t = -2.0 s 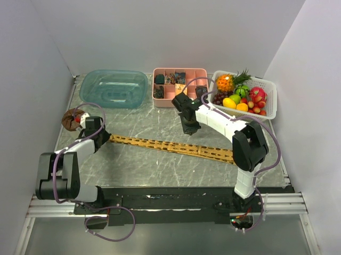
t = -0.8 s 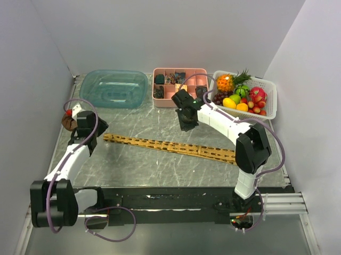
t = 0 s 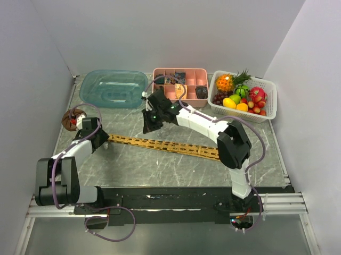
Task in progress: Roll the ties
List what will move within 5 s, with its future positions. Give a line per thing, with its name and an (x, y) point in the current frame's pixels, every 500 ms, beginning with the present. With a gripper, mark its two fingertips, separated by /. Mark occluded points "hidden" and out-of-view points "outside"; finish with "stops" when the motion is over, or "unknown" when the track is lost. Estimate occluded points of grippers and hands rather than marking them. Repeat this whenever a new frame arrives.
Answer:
robot's left gripper: (100, 141)/(105, 136) (100, 140)/(105, 135) (103, 139)/(106, 136) (105, 137)/(105, 137) (104, 134)/(106, 132) (100, 136)/(107, 130) (100, 133)/(107, 128) (103, 133)/(109, 129) (106, 131)/(108, 129) (106, 130)/(108, 128) (108, 129)/(110, 127)
robot's right gripper: (144, 133)/(144, 133) (135, 135)/(135, 135) (133, 135)/(133, 135) (127, 137)/(127, 137) (122, 138)/(122, 138) (128, 143)/(128, 143) (132, 139)/(132, 139) (134, 140)/(134, 140) (128, 139)/(128, 139) (120, 137)/(120, 137) (118, 136)/(118, 136)

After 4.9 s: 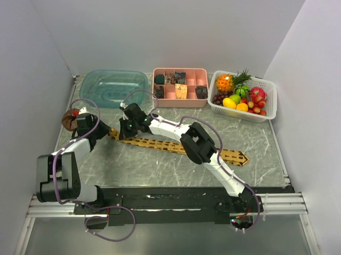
robot's left gripper: (108, 129)/(110, 128) (113, 127)/(115, 125) (114, 132)/(119, 128) (105, 135)/(112, 130) (105, 137)/(112, 133) (106, 133)/(110, 130) (109, 131)/(109, 131) (111, 127)/(111, 127) (117, 127)/(117, 127) (121, 133)/(121, 133) (123, 136)/(123, 136)
robot's right gripper: (120, 139)/(120, 139) (118, 136)/(118, 136) (121, 138)/(121, 138) (120, 137)/(120, 137) (119, 136)/(119, 136) (118, 136)/(118, 136) (120, 137)/(120, 137) (120, 134)/(120, 134) (119, 135)/(119, 135) (122, 136)/(122, 136) (129, 132)/(129, 132)

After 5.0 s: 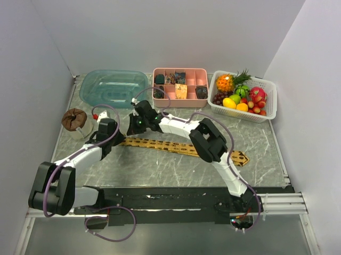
robot's left gripper: (123, 136)/(123, 136) (128, 139)/(128, 139) (133, 142)/(136, 141) (133, 142)/(139, 140) (135, 140)/(136, 139) (133, 135)/(136, 134) (113, 133)/(120, 127) (119, 144)/(125, 139) (120, 142)/(125, 138) (122, 141)/(125, 139) (123, 142)/(127, 138)
robot's right gripper: (128, 134)/(128, 134) (132, 133)/(132, 133) (134, 133)/(134, 133) (136, 135)/(136, 135) (146, 140)/(146, 140) (142, 138)/(142, 138) (135, 141)/(135, 141) (136, 143)/(136, 143) (135, 141)/(135, 141) stops

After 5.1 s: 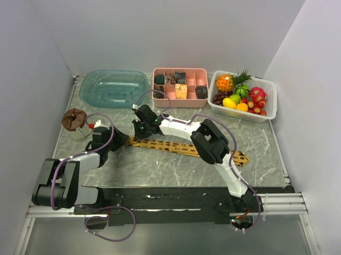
yellow patterned tie: (191, 150) (192, 150) (192, 150) (192, 150) (193, 150) (194, 150) (195, 150) (196, 151) stops
robot's left gripper: (122, 142)/(128, 136) (126, 140)/(128, 138) (126, 138)/(127, 137) (130, 137)/(131, 137) (131, 137)/(132, 137) (132, 137)/(133, 136) (136, 135)/(137, 135) (137, 139)/(138, 138) (140, 139)/(141, 139) (145, 142)/(147, 142) (147, 141)/(154, 141)
robot's right gripper: (136, 139)/(136, 139) (136, 139)/(136, 139) (136, 139)/(136, 139) (137, 140)/(137, 140) (144, 135)/(144, 135) (141, 140)/(141, 140) (139, 142)/(139, 142) (140, 142)/(140, 142) (146, 134)/(146, 134) (154, 137)/(154, 137) (155, 135)/(155, 135)

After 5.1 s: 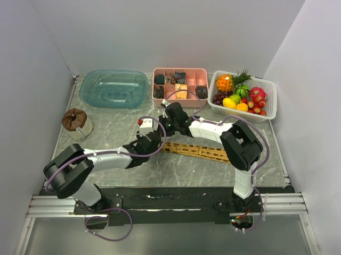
yellow patterned tie: (198, 151) (198, 151) (198, 151) (197, 151) (197, 151) (197, 151) (197, 151) (191, 149) stops
robot's left gripper: (148, 142)/(155, 141) (150, 142)/(155, 141) (137, 131)/(146, 129) (132, 139)/(140, 136) (138, 145)/(145, 141) (139, 144)/(144, 141) (141, 142)/(142, 141) (138, 138)/(139, 138) (142, 134)/(143, 134) (140, 137)/(141, 136) (143, 137)/(145, 137)
robot's right gripper: (155, 135)/(155, 135) (152, 138)/(152, 138) (150, 139)/(150, 139) (151, 142)/(151, 142) (152, 143)/(152, 143) (151, 144)/(151, 144) (150, 143)/(150, 143) (144, 142)/(144, 142) (144, 142)/(144, 142) (147, 140)/(147, 140) (151, 140)/(151, 140)

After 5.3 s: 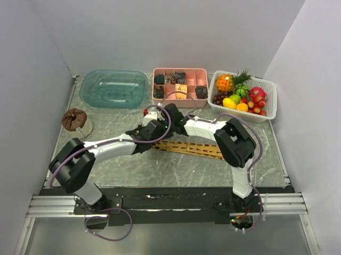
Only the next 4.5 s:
yellow patterned tie: (192, 149) (193, 149) (194, 149) (193, 149) (191, 148) (191, 148) (191, 148) (191, 148) (190, 148) (185, 146)
robot's left gripper: (146, 138)/(148, 138) (150, 140)/(155, 141) (154, 142)/(162, 143) (151, 137)/(164, 138) (133, 136)/(145, 133) (138, 141)/(147, 137) (142, 143)/(150, 139) (147, 143)/(151, 141) (147, 141)/(148, 141) (139, 134)/(141, 133)
robot's right gripper: (154, 140)/(154, 140) (161, 140)/(161, 140) (163, 138)/(163, 138) (161, 135)/(161, 135) (157, 138)/(157, 138) (158, 141)/(158, 141) (159, 142)/(159, 142) (159, 142)/(159, 142) (156, 143)/(156, 143) (148, 141)/(148, 141)

